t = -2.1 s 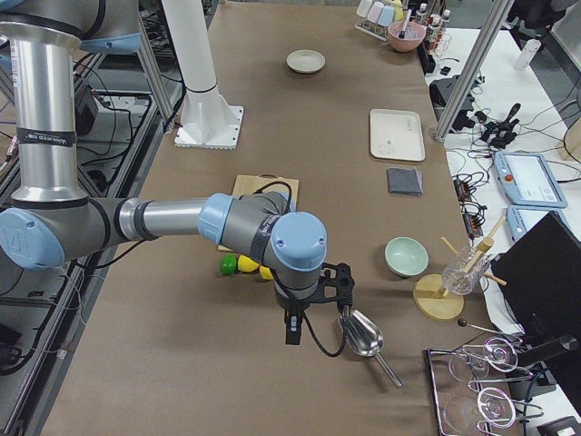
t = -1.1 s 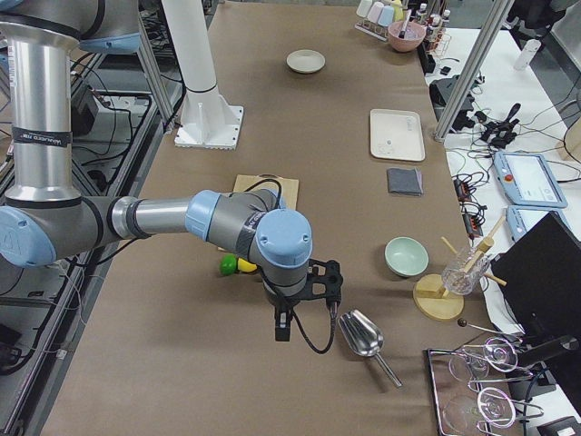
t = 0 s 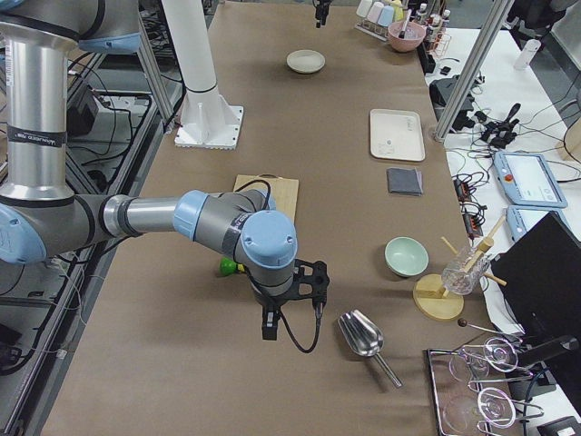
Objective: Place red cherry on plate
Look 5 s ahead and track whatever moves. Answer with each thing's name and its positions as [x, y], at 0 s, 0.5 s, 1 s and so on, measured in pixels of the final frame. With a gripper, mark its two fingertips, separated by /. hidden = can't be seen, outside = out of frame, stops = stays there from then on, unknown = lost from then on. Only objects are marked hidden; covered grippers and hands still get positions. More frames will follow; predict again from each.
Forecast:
round cream plate: [306, 61] [306, 61] [306, 61] [305, 62] [305, 62] [304, 63] [310, 58] [317, 53] [329, 67] [324, 85] [313, 104]
robot's left gripper: [320, 26]/[315, 28] [316, 44]/[312, 46] [315, 48]/[310, 51] [313, 52]/[309, 55] [311, 56]/[309, 57] [309, 57]/[309, 57] [309, 54]/[308, 54] [323, 47]/[322, 47] [336, 54]/[336, 54] [324, 80]/[324, 81] [309, 100]/[309, 100]

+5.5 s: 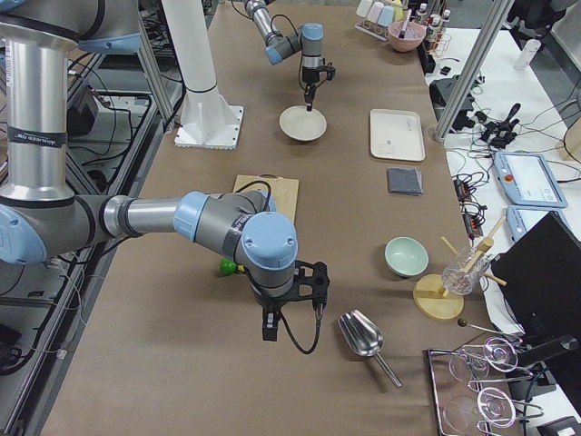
robot's left gripper: [308, 111]/[308, 111] [309, 115]/[309, 116] [310, 114]/[309, 117] [319, 100]/[316, 105] [338, 56]/[335, 59] [338, 22]/[334, 22] [329, 12]/[325, 10] [328, 12]/[326, 11] [340, 10]/[339, 10] outside/[343, 1] outside
robot's right gripper: [275, 292]/[272, 330] [276, 292]/[273, 330] [276, 292]/[273, 330] [276, 291]/[273, 329] [279, 289]/[277, 328] [282, 288]/[280, 327] [285, 287]/[283, 326] [286, 286]/[284, 324] [286, 285]/[283, 324] [299, 269]/[298, 307] [304, 259]/[303, 294]

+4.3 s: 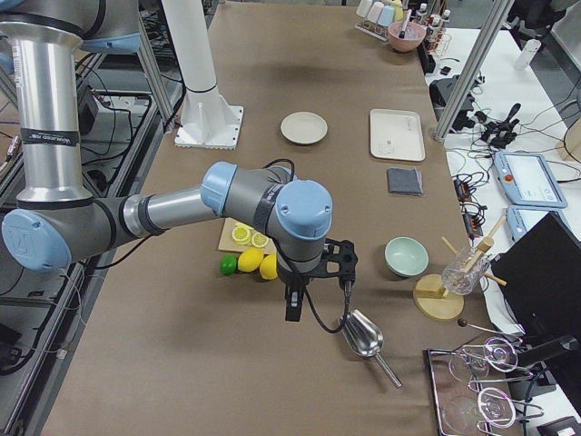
robot's left gripper: [341, 6]/[340, 6] outside outside outside outside outside outside stops
robot's right gripper: [294, 275]/[292, 313] [300, 267]/[300, 304] [306, 243]/[305, 277] [295, 241]/[294, 273] [292, 212]/[289, 240] [281, 175]/[276, 198] [277, 166]/[270, 186] [271, 166]/[265, 183] [272, 174]/[265, 190] [272, 178]/[266, 193] [271, 183]/[265, 198]

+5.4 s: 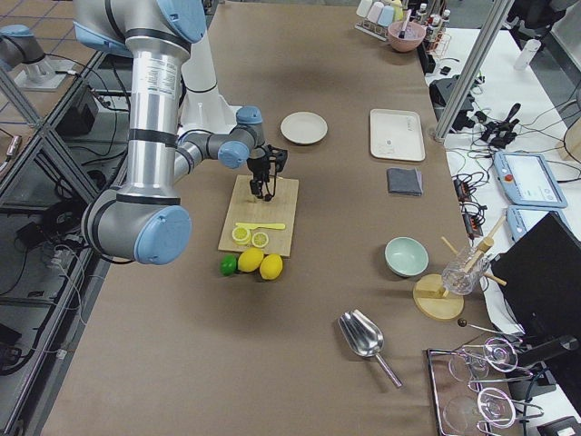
dark red cherry pair: [263, 195] [263, 197] [263, 198] [266, 193] [275, 180] [289, 153] [297, 134] [300, 125] [303, 115] [304, 120] [303, 126]
robot's right gripper: [267, 184]/[261, 199] [262, 189]/[258, 200] [261, 196]/[259, 200] [263, 192]/[262, 196] [273, 173]/[271, 177] [286, 149]/[284, 154] [296, 119]/[295, 123] [303, 106]/[302, 109] [301, 107]/[300, 110] [304, 117]/[304, 119] [300, 123]/[298, 128]

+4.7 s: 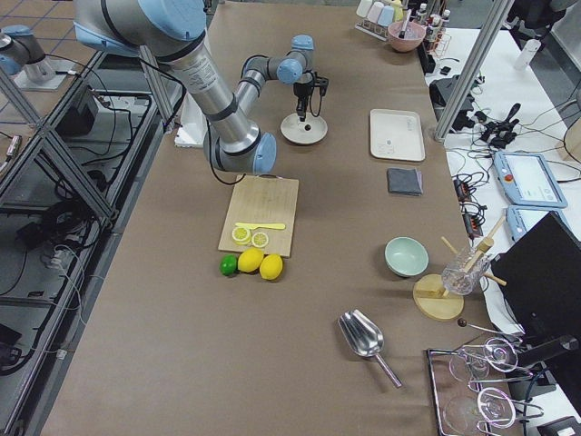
robot's right gripper: [303, 120]/[302, 123] [299, 120]/[297, 128] [304, 103]/[301, 117] [308, 113]/[304, 129] [309, 150]/[309, 168] [319, 199]/[324, 222] [320, 244]/[330, 273] [324, 248]/[334, 279] [328, 234]/[334, 265] [328, 248]/[334, 280] [328, 255]/[333, 288]

